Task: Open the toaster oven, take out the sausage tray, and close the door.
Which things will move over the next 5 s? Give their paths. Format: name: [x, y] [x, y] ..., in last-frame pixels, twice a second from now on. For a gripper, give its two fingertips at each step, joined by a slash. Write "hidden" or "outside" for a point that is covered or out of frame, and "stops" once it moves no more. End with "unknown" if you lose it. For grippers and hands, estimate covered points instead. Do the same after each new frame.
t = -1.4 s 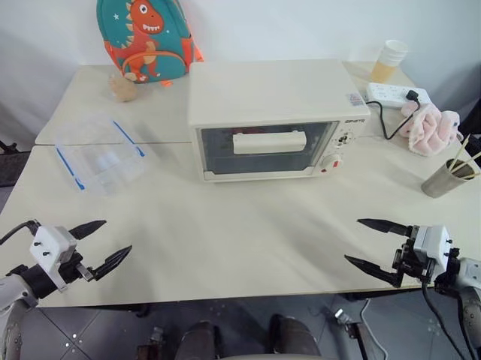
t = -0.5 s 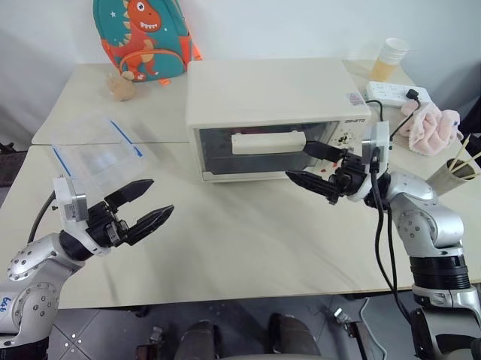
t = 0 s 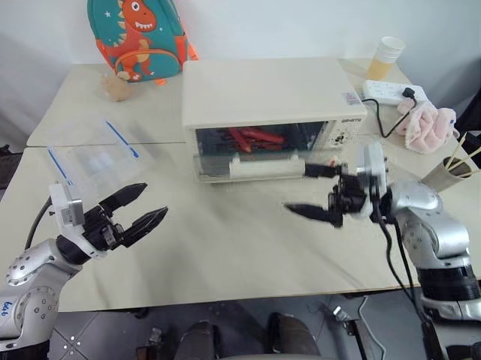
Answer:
glass toaster oven door with white handle: [263, 166] [265, 180] [267, 193] [261, 206] [256, 210] [252, 211] stops
ridged metal baking tray: [252, 138] [256, 138] [260, 138] [256, 139] [252, 139] [247, 139] [246, 139] [244, 140] [242, 147] [244, 166] [249, 182]
red sausage: [239, 139] [243, 139] [247, 140] [243, 141] [239, 140] [234, 140] [233, 140] [231, 141] [229, 150] [231, 169] [234, 186]
red sausage: [262, 136] [266, 137] [270, 138] [265, 139] [262, 137] [256, 137] [255, 137] [254, 138] [253, 148] [256, 169] [260, 183]
left gripper: [147, 184]/[168, 208] [176, 184]/[189, 199] [205, 184]/[210, 191] [217, 195]/[220, 199] [188, 201]/[199, 215] [166, 196]/[187, 218] [159, 193]/[183, 215] [160, 190]/[184, 212] [167, 183]/[191, 205] [171, 182]/[191, 203] [189, 196]/[198, 210]
right gripper: [296, 169]/[283, 205] [315, 190]/[302, 226] [333, 210]/[321, 247] [353, 208]/[336, 242] [299, 158]/[283, 192] [270, 142]/[266, 160] [257, 144]/[257, 155] [251, 150]/[251, 153] [250, 160]/[250, 163] [255, 182]/[255, 186] [261, 198]/[262, 202]

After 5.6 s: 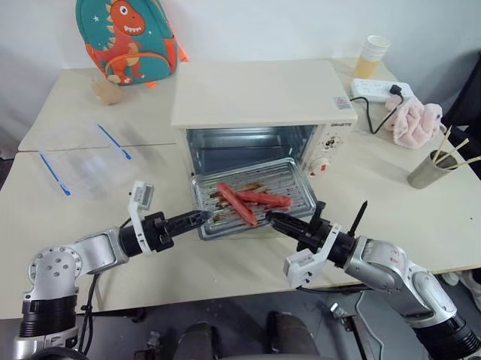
glass toaster oven door with white handle: [250, 211] [252, 211] [252, 211] [252, 211] [251, 211] [251, 211] [248, 205] [250, 182] [254, 154] [256, 154] [264, 154]
ridged metal baking tray: [253, 198] [247, 202] [245, 204] [194, 216] [123, 226] [81, 210] [71, 198] [80, 204] [116, 214] [218, 232] [263, 227]
red sausage: [237, 203] [231, 207] [229, 209] [176, 222] [103, 239] [67, 229] [59, 219] [66, 222] [98, 225] [196, 235] [253, 232]
red sausage: [263, 198] [259, 202] [257, 204] [207, 217] [139, 218] [102, 204] [92, 192] [100, 197] [136, 204] [239, 226] [295, 241]
left gripper: [213, 213]/[210, 219] [216, 214]/[214, 218] [216, 214]/[214, 218] [164, 229]/[164, 233] [101, 248]/[104, 251] [69, 236]/[72, 239] [62, 224]/[66, 227] [70, 228]/[73, 231] [99, 232]/[101, 235] [189, 237]/[188, 241] [238, 227]/[236, 229]
right gripper: [266, 214]/[268, 218] [260, 218]/[263, 224] [259, 215]/[256, 244] [307, 200]/[297, 234] [334, 196]/[321, 222] [323, 209]/[317, 224] [311, 215]/[311, 217] [307, 194]/[307, 197] [321, 175]/[319, 181] [340, 215]/[335, 235] [346, 221]/[339, 263]

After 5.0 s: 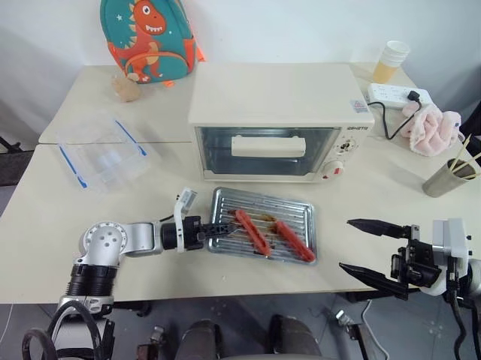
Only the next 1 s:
red sausage: [253, 232] [247, 236] [245, 238]
left gripper: [238, 227]/[236, 229] [232, 235]/[230, 239] [150, 223]/[159, 237]
right gripper: [346, 221]/[339, 263] [345, 223]/[337, 263] [335, 219]/[331, 263]

